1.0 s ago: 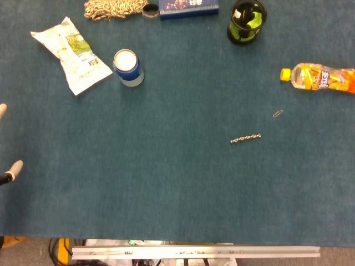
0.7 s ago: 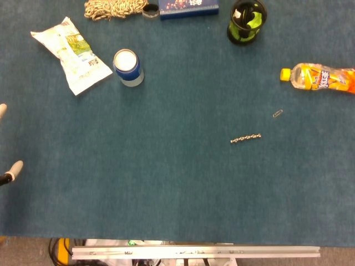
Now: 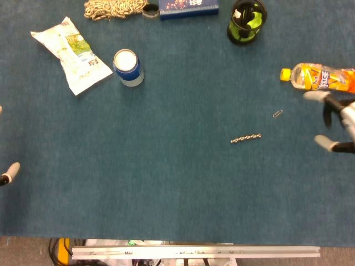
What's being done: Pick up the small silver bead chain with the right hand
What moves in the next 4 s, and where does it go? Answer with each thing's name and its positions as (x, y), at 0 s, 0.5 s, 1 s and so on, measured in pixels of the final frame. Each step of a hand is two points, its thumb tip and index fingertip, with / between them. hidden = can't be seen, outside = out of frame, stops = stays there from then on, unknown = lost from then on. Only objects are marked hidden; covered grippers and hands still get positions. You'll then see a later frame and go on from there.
small silver bead chain: (246, 138) (246, 138) (246, 138) (246, 138) (246, 138) (246, 138) (246, 139) (250, 139) (273, 119)
left robot hand: (18, 164)/(0, 109) (16, 166)/(0, 111) (15, 168)/(0, 113) (14, 168)/(0, 113) (14, 167)/(0, 113) (13, 167)/(0, 112) (12, 167)/(0, 112) (11, 167)/(0, 112) (16, 166)/(0, 112)
right robot hand: (317, 138)/(306, 95) (268, 143)/(255, 121) (252, 146)/(243, 131) (246, 148)/(238, 136) (240, 145)/(234, 135) (237, 144)/(233, 136) (236, 144)/(234, 138) (239, 142)/(237, 136) (260, 121)/(261, 114)

